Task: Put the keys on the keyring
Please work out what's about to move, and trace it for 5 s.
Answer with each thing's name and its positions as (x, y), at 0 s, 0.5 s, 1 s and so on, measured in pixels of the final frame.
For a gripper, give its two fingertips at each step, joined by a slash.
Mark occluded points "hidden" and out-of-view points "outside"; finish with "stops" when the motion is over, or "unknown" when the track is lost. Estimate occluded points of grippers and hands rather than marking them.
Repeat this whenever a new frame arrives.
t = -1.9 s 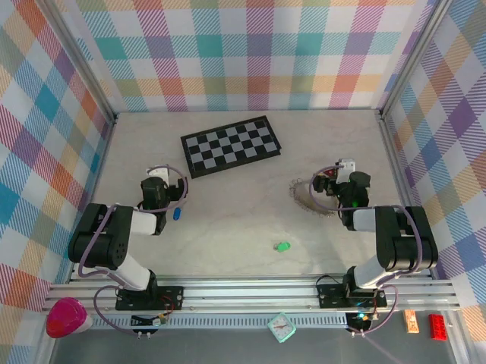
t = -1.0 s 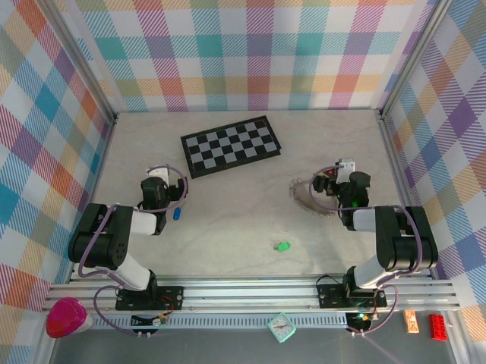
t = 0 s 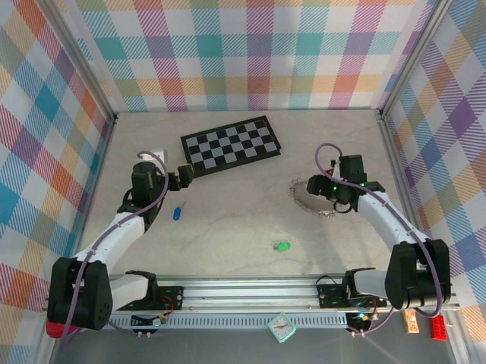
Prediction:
large metal keyring: (315, 197) (315, 197) (315, 197) (315, 197) (315, 197) (305, 192) (281, 180) (263, 183) (251, 196) (238, 208) (236, 209)
robot's left gripper: (162, 168)/(187, 166) (207, 182)/(229, 185) (219, 193)/(242, 197) (218, 193)/(241, 197) (219, 193)/(242, 196) (216, 191)/(239, 195) (193, 176)/(220, 182) (189, 171)/(214, 182) (200, 171)/(212, 181) (224, 189)/(228, 197) (231, 198)/(232, 203)
robot's right gripper: (311, 186)/(328, 192) (301, 191)/(315, 195) (300, 179)/(307, 178) (299, 182)/(306, 181) (298, 180)/(301, 179) (297, 176)/(297, 176) (284, 158)/(284, 158) (255, 171)/(255, 170) (242, 186)/(242, 186) (237, 197)/(237, 197) (236, 200)/(236, 200)

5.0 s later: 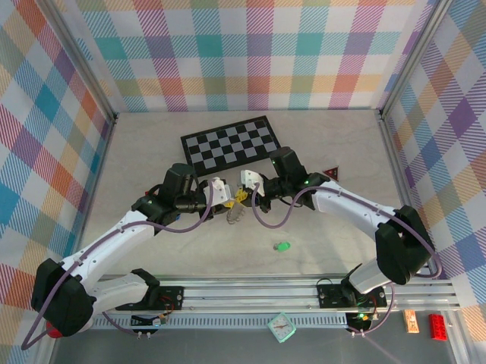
robot's left gripper: (231, 198)/(232, 203) (230, 202)/(231, 207) (232, 204)/(233, 208) (233, 205)/(233, 207) (233, 207)/(233, 208) (233, 207)/(233, 207) (232, 204)/(234, 210) (233, 204)/(234, 209) (233, 206)/(233, 206) (233, 206)/(233, 206) (230, 188)/(230, 188)
robot's right gripper: (236, 200)/(236, 200) (235, 202)/(235, 201) (235, 204)/(235, 204) (234, 205)/(234, 205) (235, 208)/(234, 204) (238, 208)/(238, 204) (238, 207)/(238, 207) (237, 206)/(237, 206) (237, 206)/(237, 201) (247, 203)/(247, 197) (235, 219)/(235, 215)

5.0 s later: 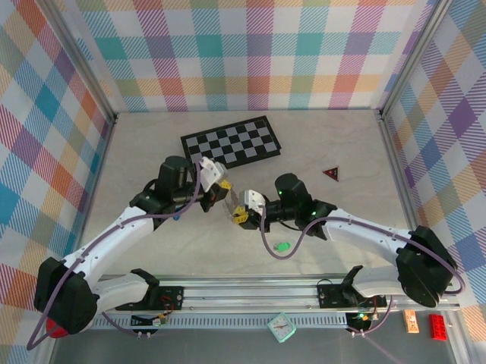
large metal keyring: (230, 205) (229, 193) (227, 203) (226, 207) (226, 209) (226, 213) (226, 214) (225, 215) (228, 214) (231, 211) (234, 213)
robot's left gripper: (230, 187)/(230, 187) (230, 176)/(230, 176) (230, 185)/(230, 185) (229, 196)/(229, 196) (230, 197)/(230, 197) (229, 200)/(229, 200) (228, 202)/(228, 202) (228, 201)/(228, 201) (212, 184)/(224, 173) (205, 183)/(214, 191) (225, 194)/(228, 206)
robot's right gripper: (234, 219)/(234, 215) (223, 206)/(224, 202) (229, 199)/(231, 196) (229, 199)/(231, 194) (229, 202)/(231, 197) (230, 203)/(233, 198) (229, 203)/(231, 200) (228, 201)/(229, 200) (229, 202)/(229, 202) (233, 199)/(233, 199) (234, 200)/(234, 200)

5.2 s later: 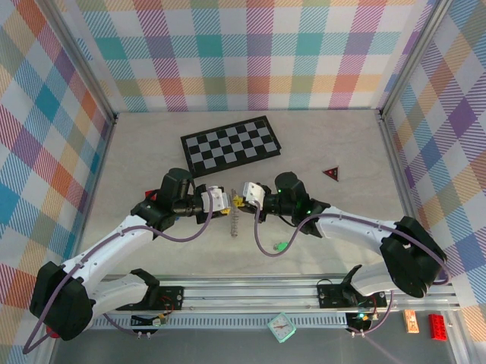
robot's left gripper: (228, 197)/(229, 207) (230, 203)/(230, 203) (233, 207)/(233, 207) stops
robot's right gripper: (234, 202)/(234, 201) (235, 204)/(235, 204) (243, 207)/(244, 199) (241, 210)/(241, 205) (238, 206)/(238, 206) (238, 207)/(238, 207) (261, 201)/(265, 197) (279, 239)/(285, 238) (274, 246)/(281, 245) (274, 246)/(278, 246) (276, 243)/(276, 243)

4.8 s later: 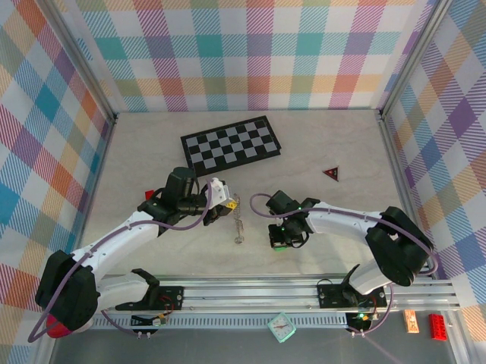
key with green tag: (280, 246) (279, 245) (279, 244) (278, 243) (271, 227) (260, 213) (253, 207) (247, 205) stops
robot's right gripper: (275, 245)/(275, 245) (275, 240)/(275, 240) (272, 240)/(275, 239) (273, 239)/(273, 239) (270, 225)/(270, 225) (259, 208)/(259, 208) (249, 203)/(249, 203) stops

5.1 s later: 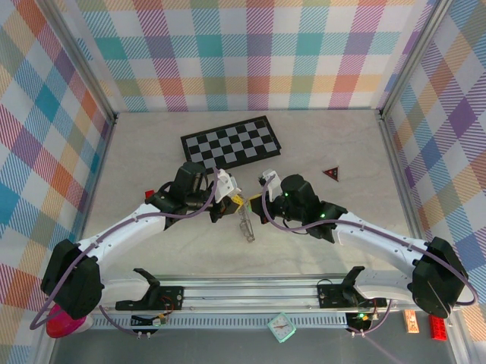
key with green tag: (249, 204) (253, 207) (256, 208) (254, 207) hidden hidden hidden hidden (249, 215) (252, 216) (253, 217)
robot's right gripper: (249, 201)/(249, 201) (253, 201)/(253, 201) (255, 205)/(255, 205) (254, 197)/(254, 197) (253, 200)/(253, 200) (253, 201)/(253, 201) (252, 205)/(252, 205) (249, 215)/(252, 204) (265, 204)/(268, 197) (257, 212)/(258, 207) (252, 213)/(253, 209)

